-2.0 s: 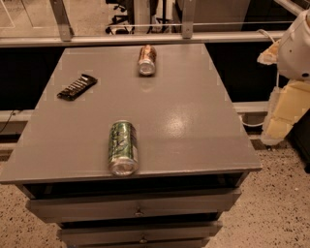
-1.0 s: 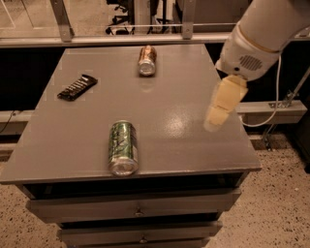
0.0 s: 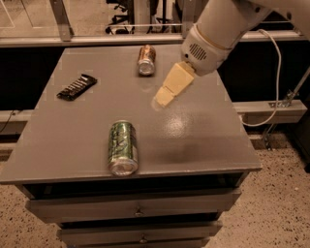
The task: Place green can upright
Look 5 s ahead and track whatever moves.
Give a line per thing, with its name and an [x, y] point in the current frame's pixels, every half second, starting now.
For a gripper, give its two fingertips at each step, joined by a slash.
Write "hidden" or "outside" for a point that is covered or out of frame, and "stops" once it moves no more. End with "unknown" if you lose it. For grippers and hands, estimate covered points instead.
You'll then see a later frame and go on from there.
green can: [123, 148] [123, 148] [123, 148] [123, 148] [123, 148] [123, 148] [123, 148] [124, 147] [128, 146] [141, 126] [150, 112]
robot gripper with tan fingers: [156, 108]/[195, 59] [133, 112]/[182, 71] [110, 116]/[169, 83] [105, 121]/[170, 96] [100, 126]/[172, 108] [95, 130]/[172, 118] [91, 135]/[168, 121] [104, 139]/[154, 126] [112, 138]/[146, 128] [124, 118]/[158, 109] [134, 101]/[164, 96]

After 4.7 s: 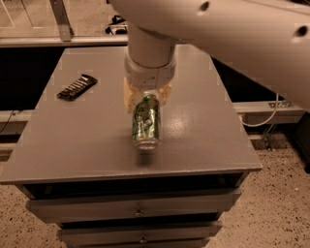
green can: [147, 121] [152, 108] [152, 99] [149, 93] [152, 83] [155, 71] [150, 58] [152, 57] [157, 62] [162, 67] [167, 72]
robot gripper with tan fingers: [130, 112]/[163, 104] [136, 96]/[164, 92] [137, 86]/[162, 84] [134, 79]/[158, 76] [136, 69]/[155, 64] [138, 56]/[152, 50] [134, 41]/[148, 35] [136, 41]/[150, 33] [143, 54]/[155, 34] [149, 64]/[161, 37] [155, 71]/[164, 43]

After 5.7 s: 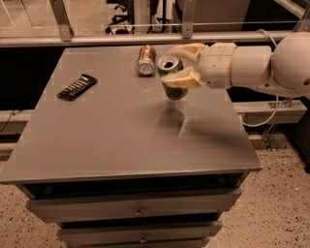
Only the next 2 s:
green can: [172, 77] [173, 80] [173, 82] [174, 86] [174, 90]
robot gripper with tan fingers: [161, 80]/[170, 51] [162, 81]/[170, 53] [163, 83]/[171, 56] [165, 89]/[179, 54] [170, 103]/[199, 42]

